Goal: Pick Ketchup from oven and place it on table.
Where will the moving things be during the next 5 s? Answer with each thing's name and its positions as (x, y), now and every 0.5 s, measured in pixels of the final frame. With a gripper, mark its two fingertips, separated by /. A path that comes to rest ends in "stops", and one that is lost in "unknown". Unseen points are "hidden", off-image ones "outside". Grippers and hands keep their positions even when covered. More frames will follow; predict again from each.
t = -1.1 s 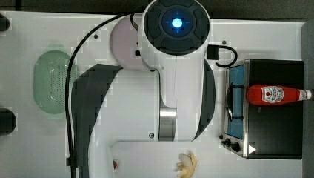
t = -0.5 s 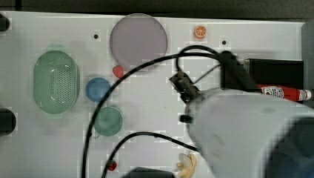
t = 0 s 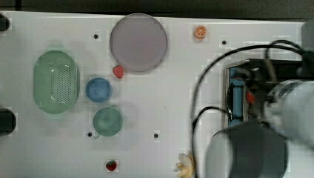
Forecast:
red ketchup bottle: (277, 94) (277, 94) (277, 94) (277, 94) (277, 94) (287, 95) hidden (235, 49) hidden hidden hidden
gripper: (257, 112)/(243, 78) (286, 121)/(280, 91) (281, 106)/(280, 78) (276, 105)/(275, 79) (269, 110)/(269, 89) (277, 107)/(277, 88) (280, 104)/(276, 83) (216, 84)/(202, 61) (161, 96)/(148, 82) (169, 110)/(158, 98) (172, 109)/(162, 97)

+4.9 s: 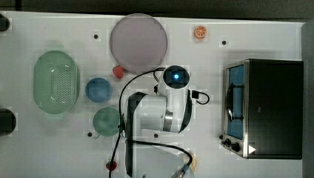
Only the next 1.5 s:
gripper: (172, 110)/(162, 99) (172, 107)/(159, 92) (173, 93)/(158, 75) (179, 66)/(157, 40)

